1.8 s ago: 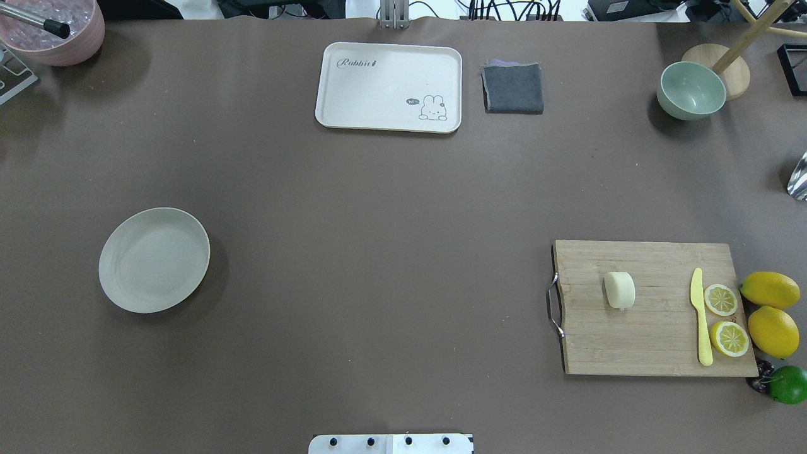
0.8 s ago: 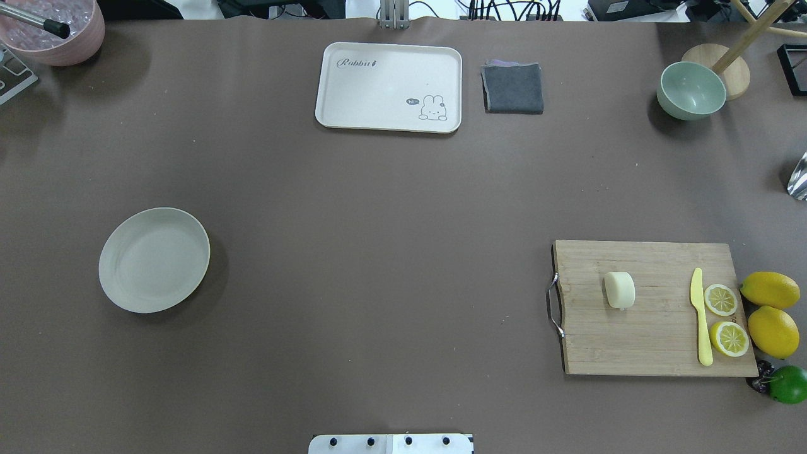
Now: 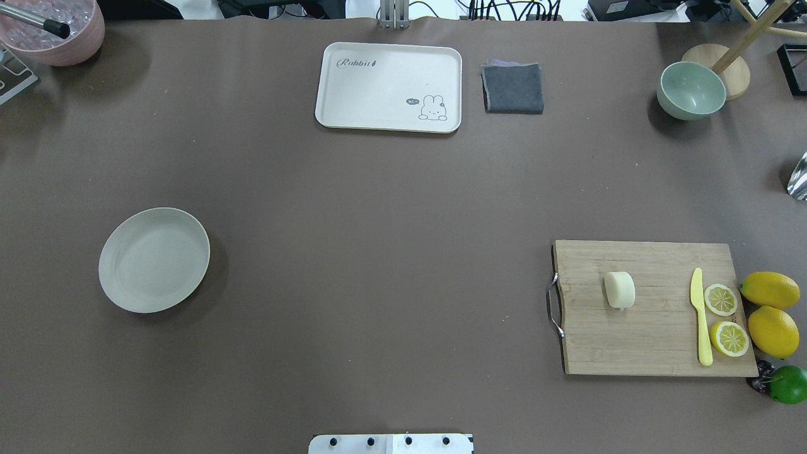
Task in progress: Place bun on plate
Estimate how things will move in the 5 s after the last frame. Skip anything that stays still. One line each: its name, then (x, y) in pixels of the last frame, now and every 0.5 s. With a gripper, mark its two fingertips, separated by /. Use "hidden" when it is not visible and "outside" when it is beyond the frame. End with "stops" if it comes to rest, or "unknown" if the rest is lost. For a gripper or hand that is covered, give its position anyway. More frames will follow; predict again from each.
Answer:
robot's left gripper: outside outside outside outside outside outside/(7, 124) (22, 158)/(53, 181) (58, 185)/(86, 209) (92, 199)/(118, 224) (114, 205)/(137, 228) (119, 205)/(141, 227)
robot's right gripper: outside outside outside outside outside outside (801, 67)/outside (783, 73)/outside (779, 76)/outside stops

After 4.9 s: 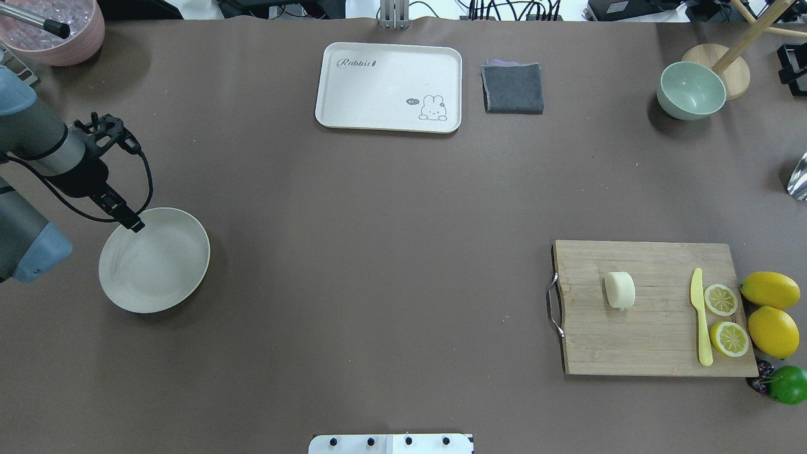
round cream plate: (154, 260) (154, 260) (159, 255) (181, 225) (224, 203) (296, 219) (368, 236) (385, 243) (390, 248) stops
robot's left gripper: (117, 205)/(140, 228) (123, 205)/(144, 226) (133, 215)/(137, 219) (136, 197)/(138, 198) (178, 154)/(179, 155) (263, 162)/(265, 163) (324, 208)/(326, 208) (342, 225)/(344, 226) (327, 200)/(357, 209) (245, 120)/(288, 129) (133, 61)/(173, 77)
robot's right gripper: (777, 78)/outside (771, 75)/outside (766, 75)/outside (762, 71)/outside (760, 71)/outside (756, 73)/(805, 69) (752, 76)/(801, 71) (747, 79)/(795, 74) (735, 71)/(783, 66) (721, 74)/(768, 68) (673, 118)/(721, 115)

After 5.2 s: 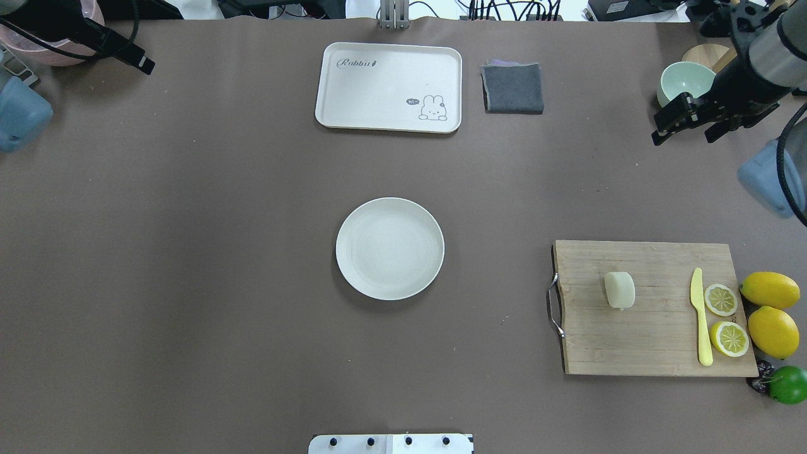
small white bun: (619, 289) (619, 289) (619, 289) (619, 289) (619, 289) (619, 289) (619, 289) (606, 271) (560, 211) (515, 183) (451, 187)
robot's left gripper: (111, 51)/(150, 68) (77, 43)/(118, 62) (51, 44)/(96, 64) (41, 50)/(85, 71) (37, 49)/(83, 70) (35, 52)/(81, 74) (27, 57)/(74, 79) (15, 66)/(63, 89) (21, 70)/(68, 91) (21, 61)/(68, 82) (4, 44)/(53, 63)
robot's right gripper: (652, 140)/(701, 137) (614, 195)/(662, 191) (596, 250)/(644, 243) (600, 276)/(648, 266) (602, 286)/(649, 275) (602, 291)/(647, 280) (604, 293)/(636, 284) (610, 277)/(617, 275) (568, 207)/(575, 205) (487, 174)/(492, 172) (414, 182)/(419, 181)

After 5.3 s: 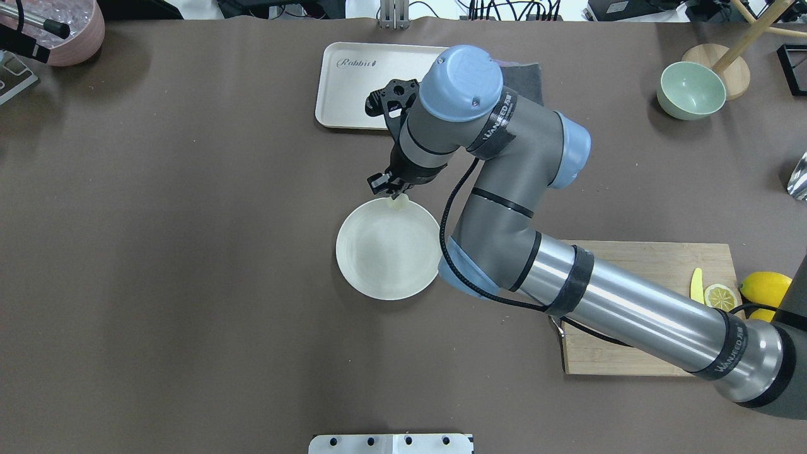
small white bun: (395, 197) (388, 220) (395, 226) stops
robot's left gripper: outside/(41, 53) outside/(18, 38) outside/(5, 32) outside outside outside outside outside outside outside outside
robot's right gripper: (387, 197)/(391, 195) (370, 225)/(383, 218) (364, 242)/(406, 221) (375, 224)/(417, 204) (456, 125)/(502, 112) (586, 59)/(633, 46) (681, 36)/(730, 29) (739, 33)/(791, 28) (759, 43)/outside (766, 56)/outside (769, 56)/outside

